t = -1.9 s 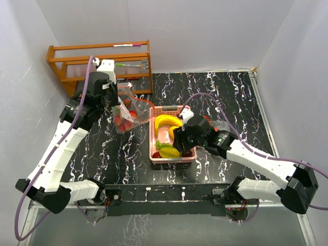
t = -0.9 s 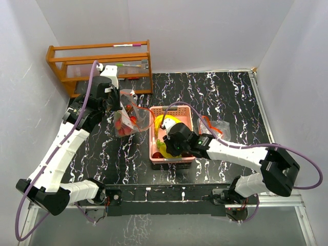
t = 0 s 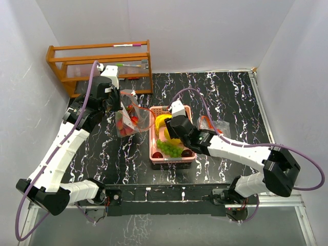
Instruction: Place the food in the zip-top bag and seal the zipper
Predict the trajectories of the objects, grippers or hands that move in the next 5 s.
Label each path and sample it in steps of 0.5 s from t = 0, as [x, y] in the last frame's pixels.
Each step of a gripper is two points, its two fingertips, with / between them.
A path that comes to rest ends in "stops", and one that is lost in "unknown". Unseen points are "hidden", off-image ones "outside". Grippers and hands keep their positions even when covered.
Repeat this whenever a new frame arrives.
clear zip bag with strawberries: [131, 116] [132, 118] [132, 118] [132, 119] [132, 120] [132, 120] [133, 120] [135, 121] [137, 122] stops
green grape bunch: [169, 149] [169, 150] [170, 150] [163, 140] [155, 127] [144, 117] [142, 116] stops
robot's left gripper: [119, 100]/[120, 100] [120, 102]/[120, 102] [120, 103]/[120, 103] [119, 103]/[120, 103] [120, 104]/[120, 104] [123, 106]/[123, 106] [126, 108]/[126, 108] [129, 109]/[130, 109] [129, 113]/[130, 113] stops
robot's right gripper: [170, 127]/[179, 123] [158, 143]/[166, 136] [164, 152]/[172, 145] [168, 148]/[169, 147] [164, 123]/[166, 122] [141, 118]/[142, 117] [131, 120]/[132, 119] [141, 112]/[144, 110] [136, 116]/[150, 108] [164, 134]/[178, 129] [176, 151]/[190, 148]

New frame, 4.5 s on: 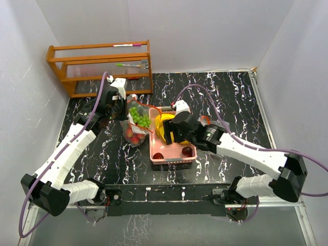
dark red plum: [158, 156] [161, 156] [165, 156] stops
robot's right gripper: [164, 136]/[179, 131] [176, 152]/[190, 149] [177, 152]/[191, 150] [174, 150]/[186, 149] [173, 146]/[182, 144] [150, 118]/[159, 115] [131, 112]/[141, 107] [138, 112]/[154, 104] [161, 149]/[173, 142] [159, 158]/[171, 152] [165, 159]/[173, 155]

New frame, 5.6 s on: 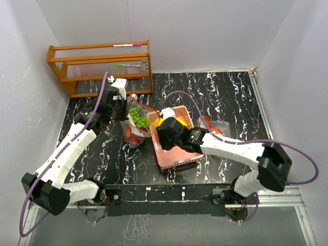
clear zip bag with strawberries: [137, 122] [137, 122] [137, 122] [137, 122] [137, 122] [136, 122] [136, 125] [137, 134] [137, 137] stops
green grape bunch: [139, 118] [138, 118] [138, 118] [138, 118] [138, 118] [138, 117] [137, 120] [136, 129] [136, 132] stops
dark red plum: hidden hidden [148, 128] [147, 128] [147, 128] [146, 127] [145, 131] [146, 145] [147, 149] [147, 150] [149, 152]
robot's left gripper: [127, 112]/[128, 112] [128, 113]/[128, 113] [128, 113]/[128, 113] [127, 113]/[128, 113] [128, 113]/[129, 113] [129, 113]/[129, 113] [125, 113]/[126, 113] [101, 108]/[122, 107] [107, 106]/[125, 101] [117, 104]/[130, 98] [116, 110]/[124, 106]
robot's right gripper: [161, 142]/[168, 138] [144, 116]/[152, 112] [133, 118]/[146, 110] [147, 120]/[161, 115] [147, 140]/[159, 133] [142, 137]/[153, 130] [142, 128]/[143, 127] [144, 133]/[145, 132] [150, 140]/[151, 139] [150, 142]/[151, 141] [153, 142]/[154, 141]

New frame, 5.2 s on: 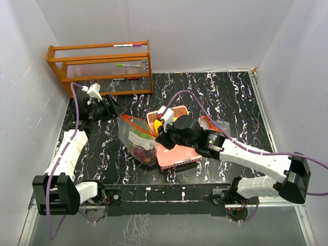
clear zip bag with strawberries: [138, 139] [139, 137] [140, 135] [141, 136] [141, 136] [138, 131] [133, 122] [140, 128] stops
green grape bunch: [137, 135] [136, 135] [135, 134] [135, 135] [135, 135] [132, 130] [127, 123] [131, 126] [132, 127] stops
dark red plum: [138, 152] [139, 149] [140, 147] [140, 148] [140, 149] [140, 144] [139, 135] [138, 142] [138, 142] [139, 143] [140, 144]
dark red plum: [150, 152] [150, 150] [151, 148] [151, 149] [151, 150] [150, 143] [148, 133] [148, 141] stops
robot's left gripper: [117, 112]/[125, 108] [119, 95]/[124, 94] [119, 102]/[126, 106] [122, 107]/[128, 112] [130, 113]/[133, 118] [128, 108]/[129, 108] [123, 102]/[123, 102] [132, 111]/[132, 112] [134, 113]/[134, 114] stops
robot's right gripper: [156, 139]/[156, 138] [165, 130]/[166, 129] [163, 131]/[164, 130] [161, 132]/[162, 131] [161, 132]/[162, 131] [165, 127]/[166, 126] [166, 116]/[173, 112] [155, 108]/[162, 98] [139, 115]/[144, 106] [134, 112]/[138, 102] [131, 109]/[133, 105]

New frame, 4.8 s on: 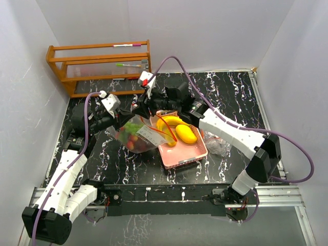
clear zip bag with strawberries: [140, 131] [140, 131] [141, 133] [142, 135] [142, 135] [142, 134] [141, 130] [139, 120] [136, 115] [123, 109] [117, 110]
green grape bunch: [133, 128] [133, 129] [135, 131] [137, 133] [138, 133] [137, 131] [134, 128] [134, 118] [132, 114] [118, 111] [112, 111]
dark red plum: [140, 144] [140, 145] [140, 146] [140, 148] [140, 148] [141, 147] [141, 144] [140, 135] [137, 131] hidden hidden
dark red plum: [149, 143] [149, 143] [149, 145] [149, 147] [150, 147] [150, 146] [151, 143] [148, 133] [146, 129] hidden hidden
robot's left gripper: [135, 113]/[135, 114] [135, 114]/[135, 114] [133, 110]/[136, 116] [139, 115]/[140, 117] [141, 117]/[141, 118] [139, 113]/[139, 113] [135, 108]/[135, 108] [127, 92]/[127, 92] [124, 91]/[124, 91] [116, 88]/[116, 88] [95, 90]/[110, 89]
robot's right gripper: [132, 111]/[135, 103] [132, 108]/[133, 106] [133, 111]/[134, 109] [135, 115]/[136, 113] [137, 114]/[138, 112] [142, 113]/[143, 111] [151, 119]/[152, 117] [163, 126]/[165, 125] [166, 130]/[168, 128] [173, 122]/[188, 116] [194, 118]/[215, 119]

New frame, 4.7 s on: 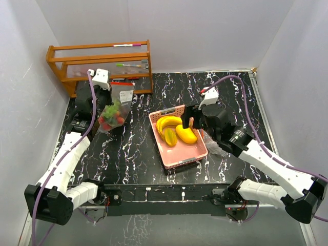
clear zip bag with strawberries: [116, 106] [117, 113] [117, 113] [117, 113] [117, 113] [117, 112] stops
empty clear zip bag: [215, 137] [215, 137] [215, 137] [214, 135] [216, 124] [218, 115] [218, 113] [217, 111] stops
robot's left gripper: [111, 87]/[111, 87] [95, 91]/[115, 90] [102, 75]/[122, 78] [125, 92]/[139, 98] [133, 96]/[144, 102] [160, 105]/[168, 109] [184, 107]/[194, 113] [199, 106]/[210, 110] [199, 108]/[205, 110] [203, 107]/[204, 107] [189, 107]/[189, 107]
robot's right gripper: [181, 116]/[199, 113] [200, 118]/[221, 121] [217, 126]/[234, 134] [216, 130]/[226, 134] [222, 132]/[224, 132] [228, 108]/[229, 108] [224, 109]/[225, 110] [226, 110]/[227, 110] [226, 109]/[228, 109] [227, 111]/[229, 111] [228, 112]/[232, 113]

